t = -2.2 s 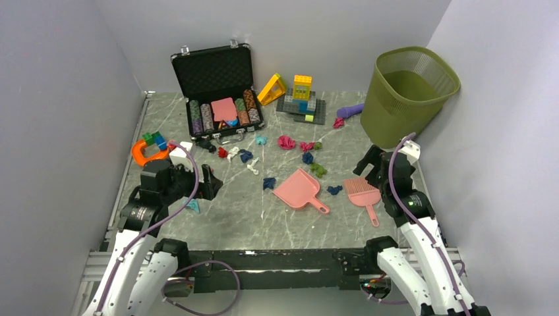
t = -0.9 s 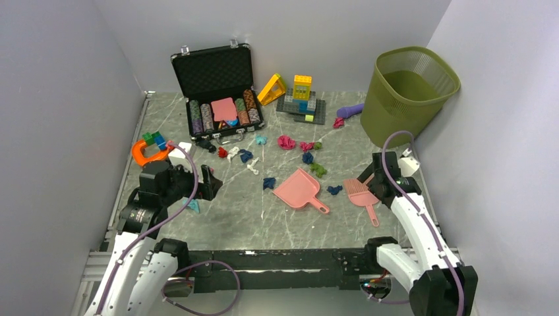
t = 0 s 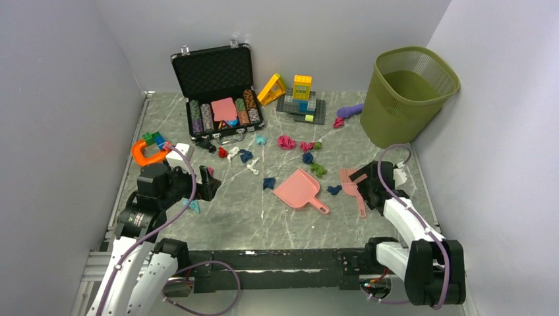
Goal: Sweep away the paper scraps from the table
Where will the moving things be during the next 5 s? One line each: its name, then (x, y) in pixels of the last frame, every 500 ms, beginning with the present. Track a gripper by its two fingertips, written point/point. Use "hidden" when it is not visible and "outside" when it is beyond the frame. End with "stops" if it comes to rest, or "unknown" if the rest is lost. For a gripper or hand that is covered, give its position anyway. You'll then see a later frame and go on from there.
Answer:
pink hand brush: (355, 185) (352, 178) (352, 177) (352, 177) (353, 175) (352, 164) (340, 142) (331, 142) (331, 141) (327, 140) (299, 140)
robot's left gripper: (197, 176)/(220, 181) (196, 176)/(219, 181) (197, 176)/(220, 181) (197, 176)/(220, 181) (197, 176)/(220, 181) (204, 176)/(226, 183) (245, 178)/(259, 182) (293, 169)/(307, 175) (318, 163)/(325, 165) (316, 162)/(316, 162) (280, 158)/(280, 158)
robot's right gripper: (352, 177)/(365, 196) (349, 147)/(363, 164) (355, 175)/(369, 185) (347, 193)/(361, 201) (350, 187)/(351, 188) (351, 173)/(353, 173) (331, 160)/(333, 162) (321, 157)/(322, 159) (321, 156)/(322, 158) (318, 149)/(329, 169) (308, 158)/(324, 159)

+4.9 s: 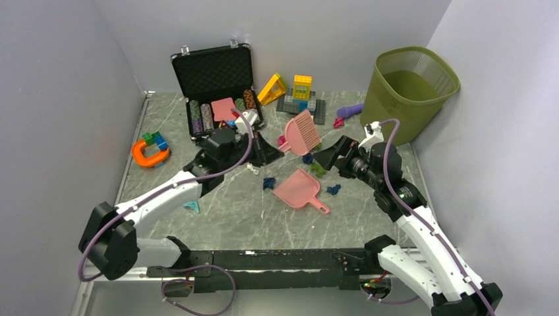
pink hand brush: (300, 135) (299, 157) (299, 163) (302, 163) (302, 166) (302, 166) (300, 166) (298, 164) (298, 165) (295, 164) (239, 157)
robot's left gripper: (283, 154)/(283, 154) (275, 174)/(276, 174) (272, 177)/(273, 178) (275, 177)/(275, 177) (268, 168)/(272, 172) (272, 164)/(275, 166) (276, 168)/(278, 169) (277, 170)/(277, 170) (274, 171)/(275, 172) (274, 170)/(274, 170) (228, 165)/(228, 166)
robot's right gripper: (314, 155)/(332, 161) (300, 162)/(312, 157) (298, 164)/(309, 156) (299, 167)/(299, 166) (299, 168)/(299, 168) (298, 168)/(298, 168) (295, 168)/(295, 168) (294, 166)/(294, 166) (295, 167)/(295, 167) (294, 171)/(295, 165) (307, 171)/(324, 171)

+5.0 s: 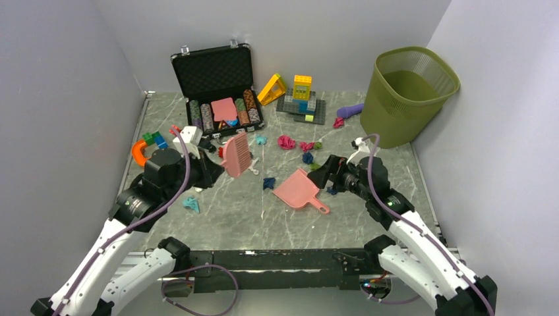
pink hand brush: (234, 156) (207, 161) (192, 154) (189, 152) (187, 150) hidden (180, 194) (213, 184) (204, 164) (231, 169) (231, 166)
large light blue paper scrap: (191, 204) (191, 204) (191, 204) (191, 204) (191, 204) (191, 204) (199, 204) (228, 201) stops
small pink paper scrap: hidden hidden (209, 173) (209, 173) (209, 173) (209, 173) (209, 173) hidden (215, 171) (236, 175) (238, 176)
white paper scrap: (201, 185) hidden (201, 185) (201, 185) (201, 185) (201, 185) (201, 185) hidden (228, 179) (234, 182) (235, 182)
robot's left gripper: (223, 167)/(223, 167) (198, 174)/(199, 174) (186, 167)/(187, 167) (184, 167)/(185, 167) (180, 168)/(180, 168) (179, 183)/(179, 183) (178, 191)/(178, 192) (218, 173)/(219, 173) (205, 158)/(205, 158) (234, 162)/(235, 163) (208, 151)/(209, 151)
robot's right gripper: (308, 174)/(327, 176) (316, 195)/(335, 197) (290, 209)/(310, 203) (296, 212)/(312, 205) (303, 211)/(309, 208) (305, 209)/(310, 207) (307, 220)/(313, 217) (306, 216)/(312, 214) (307, 217)/(312, 215) (309, 215)/(315, 212) (310, 213)/(315, 211)

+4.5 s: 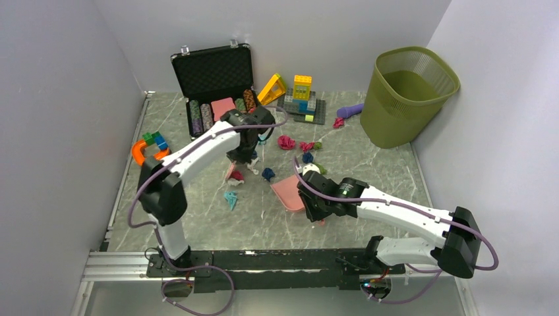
pink hand brush: (231, 168) (231, 166) (231, 164) hidden hidden hidden hidden hidden hidden hidden (327, 119)
pink dustpan: (294, 194) (295, 193) (295, 193) (297, 192) (299, 190) (301, 190) (301, 190) (303, 193) (320, 185) (352, 169) (379, 159)
dark blue paper scrap: (252, 155) (255, 155) (257, 154) hidden hidden hidden (266, 159) hidden hidden (266, 159) (266, 159)
small light blue paper scrap: (260, 140) hidden hidden hidden hidden hidden (265, 152) hidden hidden (265, 151) (265, 151)
large pink paper scrap: (286, 142) (286, 142) (286, 142) (286, 142) (286, 142) hidden (286, 142) hidden hidden (283, 161) (283, 161)
robot's left gripper: (235, 162)/(235, 162) (208, 151)/(209, 151) (232, 159)/(233, 159) (237, 148)/(237, 148) (260, 129)/(260, 129) (265, 149)/(266, 150) (271, 121)/(271, 121) (288, 139)/(288, 140) (279, 149)/(279, 150) (300, 121)/(300, 122) (323, 125)/(323, 125)
robot's right gripper: (309, 215)/(315, 212) (310, 213)/(315, 211) (311, 214)/(316, 211) (311, 214)/(317, 211) (313, 212)/(319, 210) (315, 213)/(321, 211) (315, 213)/(321, 211) (317, 214)/(322, 212) (321, 212)/(327, 210) (351, 194)/(358, 195) (366, 187)/(372, 190)

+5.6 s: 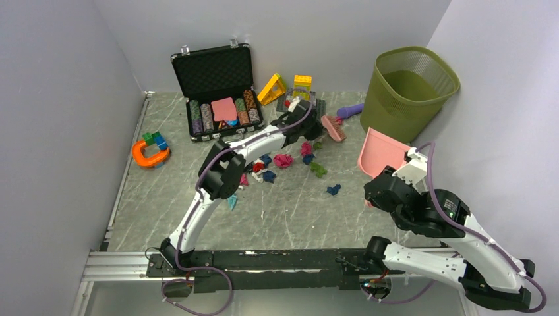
pink hand brush: (331, 128) (314, 144) (319, 132) (309, 150) (321, 166) (344, 184) (308, 170) (269, 165) (236, 178) (204, 190) (213, 188)
pink dustpan: (383, 157) (384, 157) (384, 156) (383, 157) (381, 156) (378, 155) (366, 158) (343, 170) (308, 193) (273, 216) (270, 216)
pink paper scrap: (306, 149) (302, 152) (294, 154) (292, 157) hidden hidden hidden hidden hidden (275, 152) (275, 152)
pink paper scrap: (339, 123) (317, 136) (309, 145) hidden hidden hidden hidden (280, 134) stops
small green paper scrap: (317, 146) hidden (302, 153) hidden hidden hidden hidden (286, 140) stops
dark blue paper scrap: (307, 159) (307, 159) (305, 161) (305, 161) hidden hidden hidden (286, 148) stops
large green paper scrap: (318, 169) (318, 169) (318, 169) (318, 169) hidden hidden hidden hidden hidden (289, 160) (289, 160)
dark blue paper scrap: (334, 189) (334, 189) (334, 189) (334, 189) (333, 189) (333, 189) hidden hidden hidden (281, 174) (281, 174)
robot's left gripper: (326, 132)/(326, 131) (298, 148)/(299, 148) (314, 136)/(315, 136) (300, 149)/(300, 149) (306, 143)/(306, 142) (335, 180)/(335, 180) (290, 160)/(290, 160) (266, 149)/(266, 149) (212, 150)/(212, 150) (201, 185)/(201, 185) (209, 184)/(210, 184)
robot's right gripper: (368, 186)/(374, 189) (368, 185)/(374, 187) (368, 184)/(374, 187) (367, 185)/(373, 188) (363, 183)/(369, 186) (362, 183)/(369, 186) (355, 187)/(361, 189) (333, 192)/(339, 192) (304, 228)/(309, 226) (286, 234)/(296, 226) (286, 235)/(303, 223)

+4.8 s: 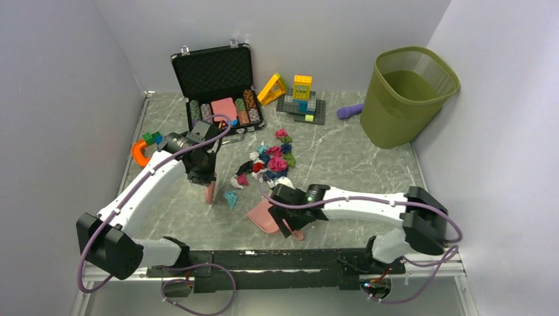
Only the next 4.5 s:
pink hand brush: (210, 189) (219, 187) (231, 185) (246, 181) (240, 166) (228, 156) (241, 141) (254, 136) (266, 144) (267, 160)
pink dustpan: (271, 216) (270, 216) (270, 211) (265, 213) (266, 219) (287, 203) (288, 198) (288, 193) (282, 187) (282, 186)
large light blue paper scrap: (231, 200) (231, 200) (239, 198) (253, 197) (248, 197) stops
small pink paper scrap: (243, 180) (243, 180) (250, 177) (264, 179) (262, 179) (262, 179) (262, 179) (261, 179) (261, 178) (273, 189)
white paper scrap: (236, 182) (236, 182) (243, 182) (257, 180) (253, 177) stops
red paper scrap: (258, 167) (258, 167) (259, 167) (262, 165) (260, 166) (260, 166) (260, 166) (260, 166) (259, 167) (265, 186)
dark blue paper scrap: (265, 158) (265, 158) (265, 158) (266, 155) (265, 155) (265, 155) (265, 155) (265, 155) (265, 158) (273, 179)
twisted white paper scrap: (258, 175) (258, 175) (260, 175) hidden (268, 181) (269, 182) (269, 182) (268, 182) (267, 179) (264, 180)
large pink paper scrap: (277, 164) (277, 164) (277, 164) (278, 164) (278, 164) (277, 164) (276, 164) (275, 164) (275, 165) (282, 175)
dark blue paper scrap: (269, 176) (269, 176) (269, 176) (274, 176) (274, 176) (274, 176) (274, 176) (273, 177) (273, 176) (284, 187)
robot's left gripper: (207, 184)/(208, 184) (215, 184)/(216, 184) (227, 181)/(228, 182) (239, 179)/(239, 179) (234, 166)/(234, 166) (225, 153)/(226, 153) (238, 134)/(239, 135) (251, 134)/(252, 134) (263, 141)/(263, 142) (265, 158)/(266, 158)
robot's right gripper: (285, 232)/(301, 220) (286, 238)/(301, 228) (290, 232)/(293, 230) (284, 231)/(288, 227) (286, 236)/(291, 233) (303, 222)/(308, 220) (310, 215)/(315, 213) (305, 211)/(309, 208) (301, 204)/(305, 201) (299, 202)/(303, 199)

